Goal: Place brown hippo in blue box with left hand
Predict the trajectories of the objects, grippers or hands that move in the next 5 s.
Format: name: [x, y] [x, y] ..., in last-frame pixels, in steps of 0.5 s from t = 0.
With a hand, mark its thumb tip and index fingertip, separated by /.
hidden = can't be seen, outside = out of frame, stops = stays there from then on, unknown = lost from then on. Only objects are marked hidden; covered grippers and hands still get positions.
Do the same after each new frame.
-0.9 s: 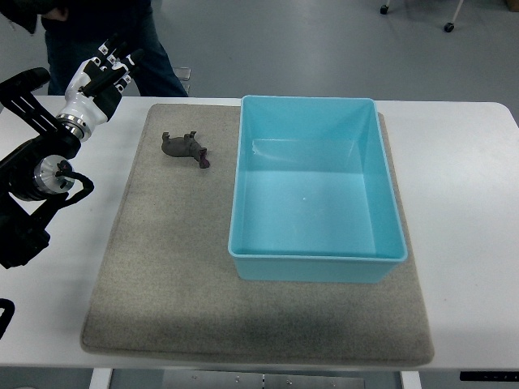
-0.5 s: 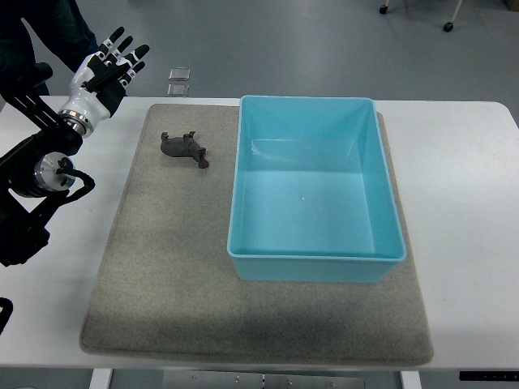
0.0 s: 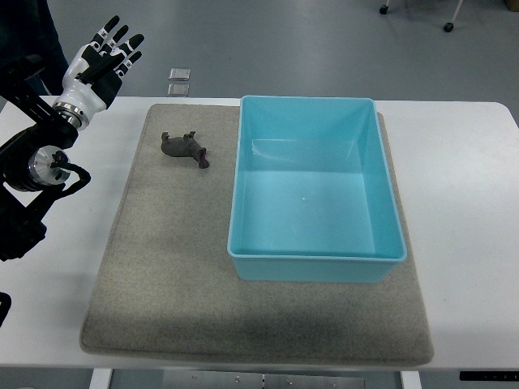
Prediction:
brown toy hippo: [185, 148] [185, 148] [185, 148] [185, 148] [185, 148] [185, 148] [185, 148] [185, 148] [184, 149] [183, 142] [202, 107]
black and white robot hand: [123, 57]/[118, 17] [137, 48]/[125, 10] [152, 39]/[132, 3] [161, 72]/[152, 27] [167, 132]/[180, 72] [172, 150]/[191, 91] [178, 158]/[198, 104] [180, 164]/[202, 119] [179, 160]/[198, 132] [180, 148]/[195, 135] [199, 114]/[216, 99]

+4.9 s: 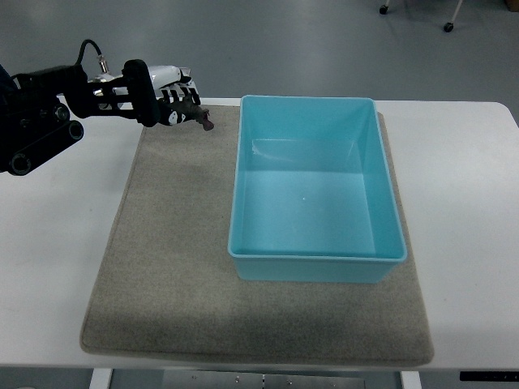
brown toy hippo: [187, 111] [259, 93] [298, 171] [302, 211] [305, 227] stops
black and white robot hand: [184, 118]/[199, 103] [254, 102]/[277, 86] [295, 178]/[316, 168] [299, 217]/[319, 209] [299, 238]/[334, 216] [302, 205]/[347, 155] [265, 92]/[265, 48] [190, 8]/[163, 0] [145, 41]/[118, 27] [140, 46]/[116, 35] [137, 54]/[115, 46]

